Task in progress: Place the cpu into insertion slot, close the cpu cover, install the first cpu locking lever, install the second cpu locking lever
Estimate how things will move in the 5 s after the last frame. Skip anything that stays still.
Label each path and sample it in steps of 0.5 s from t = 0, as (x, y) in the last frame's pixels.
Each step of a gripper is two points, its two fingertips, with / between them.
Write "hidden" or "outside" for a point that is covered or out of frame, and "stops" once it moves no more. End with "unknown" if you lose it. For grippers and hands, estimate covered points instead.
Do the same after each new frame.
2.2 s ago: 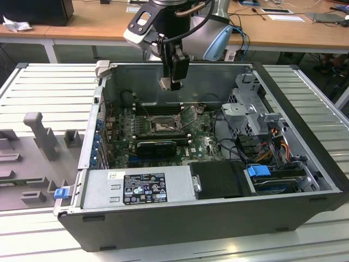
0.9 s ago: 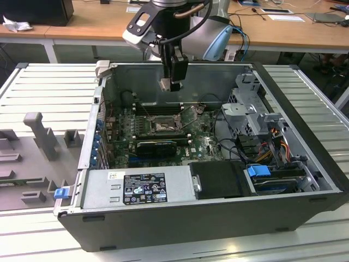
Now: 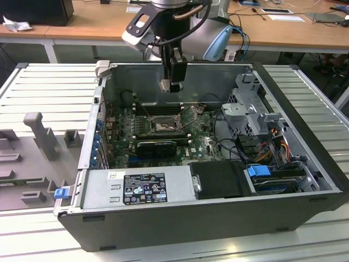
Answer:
silver CPU chip: (170, 85) (170, 87) (170, 90) (169, 92) (169, 95) (169, 98) (168, 100) (168, 101) (168, 103) stops
gripper: (174, 92)/(169, 81) (174, 93)/(170, 82) (173, 96)/(169, 84) (172, 100)/(169, 89) (172, 104)/(169, 92) (171, 106)/(169, 95) (171, 108)/(168, 97) (171, 109)/(168, 98) (171, 110)/(168, 99) stops

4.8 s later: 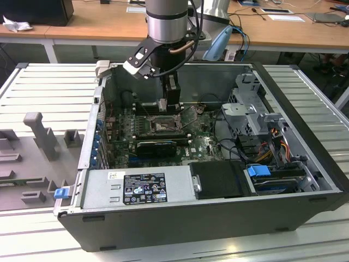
silver CPU chip: (168, 105) (168, 106) (167, 108) (167, 110) (167, 112) (166, 115) (165, 117) (165, 119) (165, 121) stops
gripper: (170, 112)/(168, 101) (170, 113)/(168, 102) (170, 115)/(167, 104) (170, 117)/(167, 105) (169, 119)/(167, 108) (168, 122)/(166, 111) (166, 125)/(164, 114) (166, 127)/(165, 116) (166, 129)/(165, 118) stops

